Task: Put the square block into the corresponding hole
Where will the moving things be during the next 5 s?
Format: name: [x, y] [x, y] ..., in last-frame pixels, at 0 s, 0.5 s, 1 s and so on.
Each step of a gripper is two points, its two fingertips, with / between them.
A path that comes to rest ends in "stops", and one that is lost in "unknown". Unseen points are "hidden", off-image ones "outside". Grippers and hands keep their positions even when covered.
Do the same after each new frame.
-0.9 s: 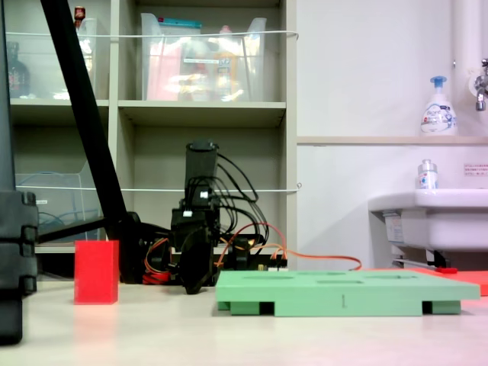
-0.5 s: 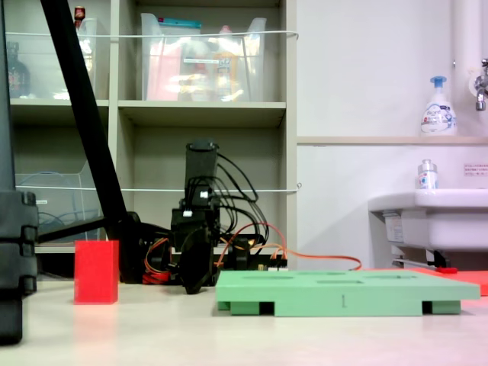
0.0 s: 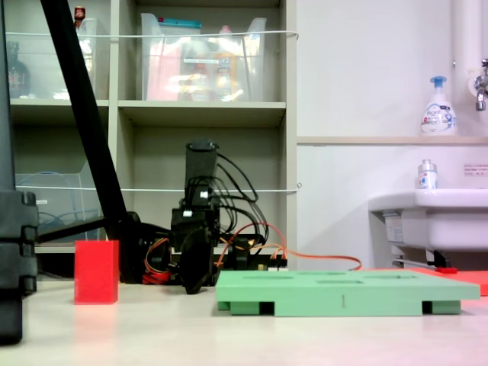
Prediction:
red square block: [96, 272] [96, 272] [96, 272] [96, 272] [98, 272] [101, 272] [116, 269] [121, 257] [192, 229] [276, 221] [308, 235]
gripper: [195, 325]/[193, 295] [177, 303]/[163, 289] [183, 241]/[164, 222] [166, 233]/[140, 216] [156, 258]/[128, 254] [148, 276]/[120, 279] [142, 280]/[124, 285] [147, 266]/[130, 270] [186, 223]/[186, 211] [276, 239]/[300, 224] [297, 255]/[326, 241]

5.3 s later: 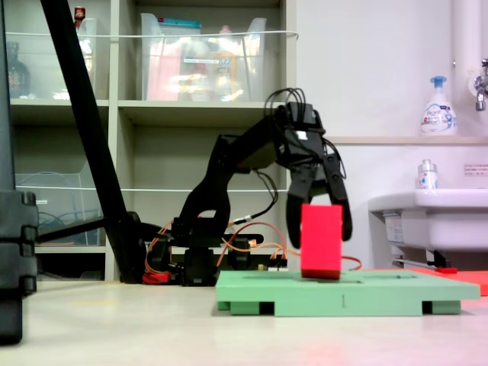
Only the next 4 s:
red square block: [321, 242] [328, 247] [335, 252] [342, 257] [340, 267] [338, 277] stops
gripper: [316, 259]/[345, 241] [330, 264]/[361, 243] [331, 277]/[362, 257] [331, 288]/[363, 270] [311, 293]/[365, 256] [290, 227]/[343, 176] [205, 117]/[208, 58] [184, 260]/[182, 215] [195, 325]/[194, 294]

